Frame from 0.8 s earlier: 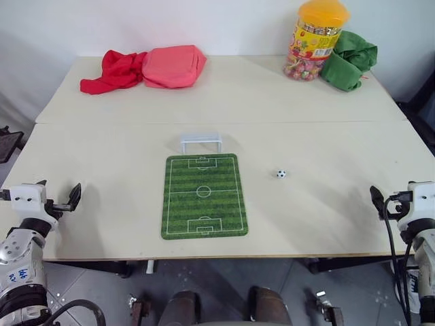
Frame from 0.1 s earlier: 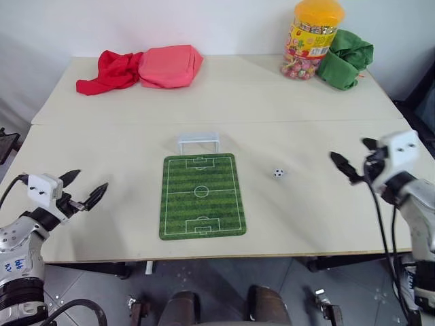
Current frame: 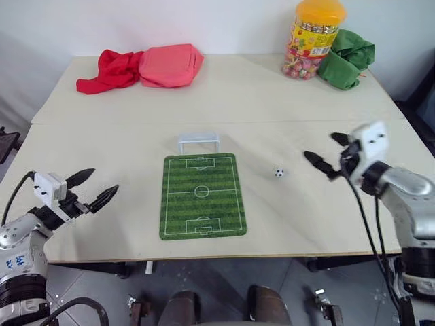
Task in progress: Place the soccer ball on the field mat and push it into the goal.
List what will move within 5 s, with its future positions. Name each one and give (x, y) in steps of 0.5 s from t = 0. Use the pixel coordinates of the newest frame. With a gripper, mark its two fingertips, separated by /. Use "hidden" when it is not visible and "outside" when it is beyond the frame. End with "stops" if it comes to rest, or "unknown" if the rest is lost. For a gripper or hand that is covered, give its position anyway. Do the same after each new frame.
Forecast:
small soccer ball: (279, 173) (277, 172) (271, 173) (221, 189) (201, 215) (189, 231) (191, 229) (194, 227) stops
white miniature goal: (199, 143) (196, 142) (193, 142) stops
left gripper: (95, 168)/(118, 185) (119, 192)/(128, 223) (107, 210)/(116, 240) (122, 212)/(126, 245) (117, 219)/(121, 253) (114, 223)/(119, 257) (115, 219)/(120, 253) (116, 215)/(122, 248) (117, 213)/(124, 246) stops
right gripper: (304, 152)/(330, 134) (264, 180)/(279, 162) (262, 175)/(266, 168) (213, 197)/(213, 185) (194, 224)/(193, 212) (184, 239)/(182, 227) (186, 237)/(184, 225) (189, 235)/(186, 222) (190, 236)/(188, 224) (191, 239)/(189, 230) (192, 242)/(191, 237)

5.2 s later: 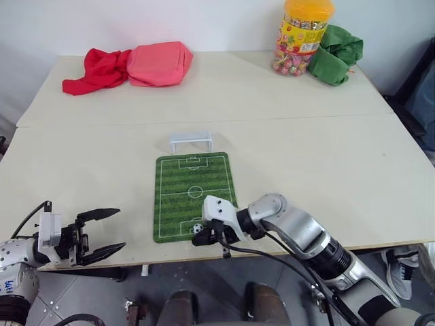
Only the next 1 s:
small soccer ball: (198, 228) (198, 181) (201, 130)
green soccer field mat: (196, 197) (195, 185) (197, 172)
white miniature goal: (190, 142) (190, 133) (190, 123)
left gripper: (120, 210)/(126, 243) (118, 205)/(126, 236) (116, 198)/(125, 227)
right gripper: (192, 243)/(192, 239) (214, 218)/(214, 212) (245, 189)/(245, 183)

